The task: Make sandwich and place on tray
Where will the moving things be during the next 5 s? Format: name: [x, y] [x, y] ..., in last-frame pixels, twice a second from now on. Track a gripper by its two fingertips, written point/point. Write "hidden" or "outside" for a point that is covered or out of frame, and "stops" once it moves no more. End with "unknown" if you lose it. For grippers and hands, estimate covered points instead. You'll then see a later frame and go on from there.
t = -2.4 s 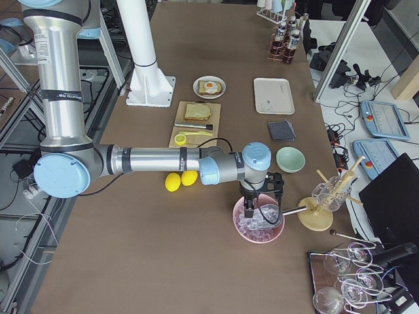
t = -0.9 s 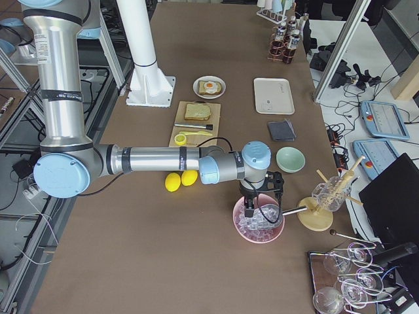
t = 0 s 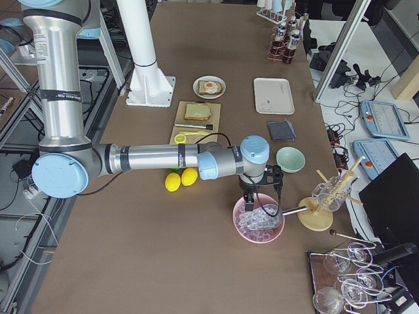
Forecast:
plain bread slice: [198, 112] [198, 112] [198, 112] [198, 112] [198, 112] [198, 112] [198, 112] [198, 112] [198, 112] [201, 105] [204, 97]
robot's right gripper: [247, 186]/[247, 207] [241, 167]/[241, 187] [229, 134]/[227, 153] [213, 108]/[209, 123] [199, 101]/[197, 113] [194, 101]/[191, 112] [197, 107]/[194, 117] [198, 110]/[195, 119] [197, 113]/[195, 120] [198, 115]/[198, 115] [203, 100]/[203, 101]

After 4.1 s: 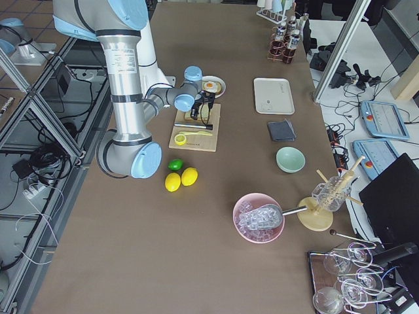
plain bread slice: [198, 112] [201, 104] [205, 96] [207, 91] [209, 86] stops
robot's left gripper: outside outside outside outside outside outside outside outside [232, 8]/[232, 11] [221, 35]/[223, 38] [208, 58]/[209, 63]
robot's right gripper: [196, 114]/[195, 119] [199, 113]/[199, 114] [204, 97]/[204, 98] [206, 85]/[206, 85] [207, 85]/[207, 85] [208, 87]/[207, 88] [209, 84]/[209, 86] [213, 77]/[210, 90] [220, 76]/[217, 90] [226, 86]/[224, 101] [230, 103]/[229, 118]

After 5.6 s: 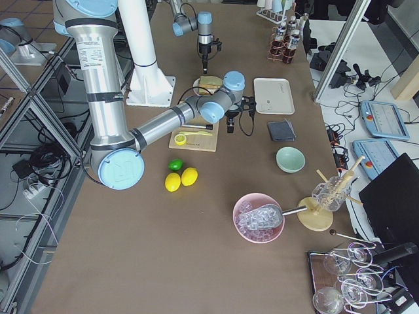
plain bread slice: [210, 83] [210, 83] [210, 83] [211, 83] [213, 82] [217, 80] [234, 76] [253, 75] [269, 78] [276, 84] [275, 87]
round white plate: [209, 87] [209, 87] [209, 87] [210, 87] [211, 86] [215, 84] [233, 81] [252, 80] [267, 83] [274, 89] [273, 91]
bread slice with fried egg: [209, 87] [209, 87] [209, 87] [210, 87] [212, 86] [216, 84] [233, 81] [252, 80] [268, 83] [275, 89] [274, 91]
robot's left gripper: [205, 71]/[205, 74] [207, 73]/[207, 76] [207, 75]/[207, 77] [207, 76]/[207, 78] [208, 77]/[208, 77] [213, 74]/[213, 74] [226, 68]/[226, 68] [251, 68]/[251, 68] [266, 73]/[266, 74] [269, 78]/[269, 78] [268, 80]/[268, 80]

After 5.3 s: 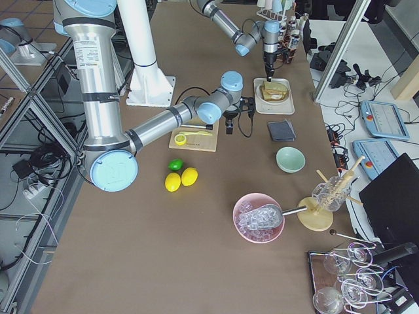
robot's left gripper: [267, 80]/[268, 81] [267, 71]/[269, 75] [262, 44]/[263, 47] [253, 10]/[252, 15] outside outside outside stops
robot's right gripper: [229, 117]/[229, 133] [230, 118]/[230, 134] [237, 126]/[238, 143] [241, 148]/[245, 165] [235, 181]/[241, 202] [229, 194]/[235, 216] stops

